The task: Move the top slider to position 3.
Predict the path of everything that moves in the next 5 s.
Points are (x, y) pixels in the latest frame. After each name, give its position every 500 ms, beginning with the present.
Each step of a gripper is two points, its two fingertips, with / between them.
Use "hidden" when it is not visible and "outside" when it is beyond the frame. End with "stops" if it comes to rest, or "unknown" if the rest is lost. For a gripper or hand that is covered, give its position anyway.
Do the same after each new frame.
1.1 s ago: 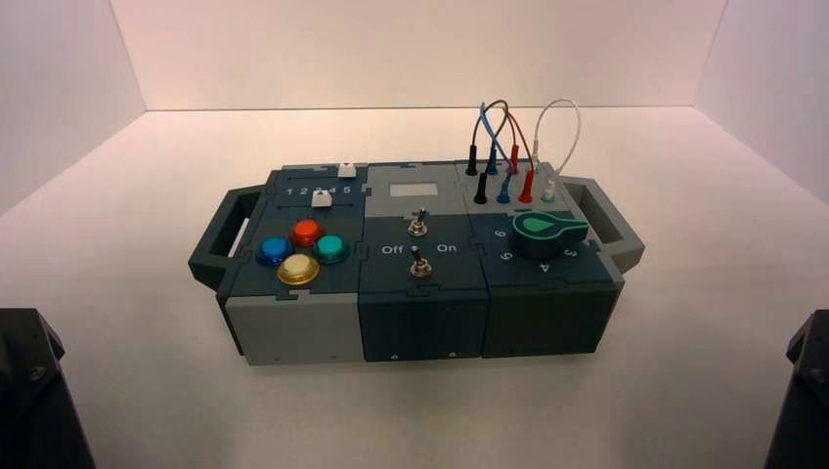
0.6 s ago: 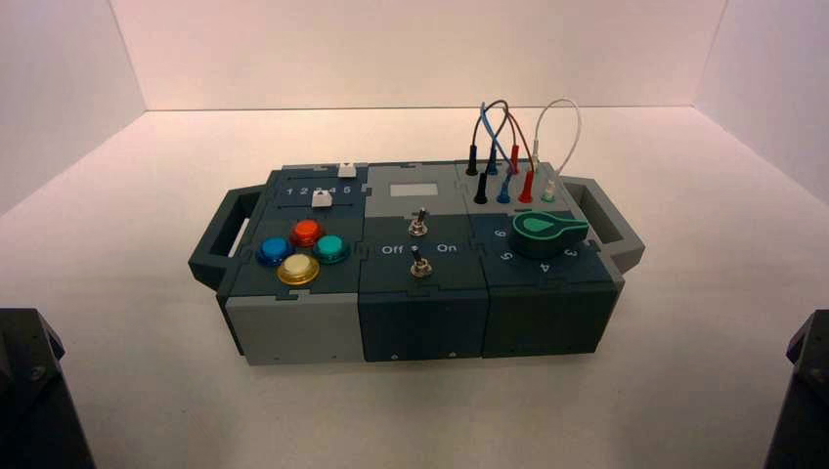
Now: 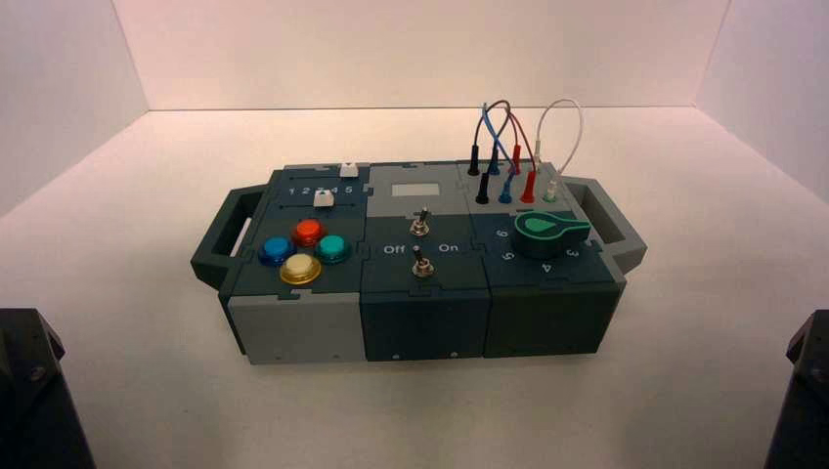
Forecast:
white slider knob: (347, 170) (347, 170) (347, 170) (347, 170) (347, 170) (345, 170) (342, 170) (340, 170) (339, 170) (321, 171) (321, 171)
robot's left gripper: outside (196, 6)/(196, 6) (206, 63)/(206, 63) (221, 105)/(221, 105) (223, 107)/(223, 107) (225, 109)/(225, 109) (225, 109)/(225, 109) (228, 116)/(228, 116) stops
robot's right gripper: outside outside (487, 25)/(487, 25) (423, 98)/(423, 98) (390, 140)/(390, 140) (373, 167)/(374, 167) (367, 166)/(367, 166) (356, 168)/(357, 168) (354, 168)/(354, 168) (337, 171)/(337, 171) (338, 172)/(338, 172)

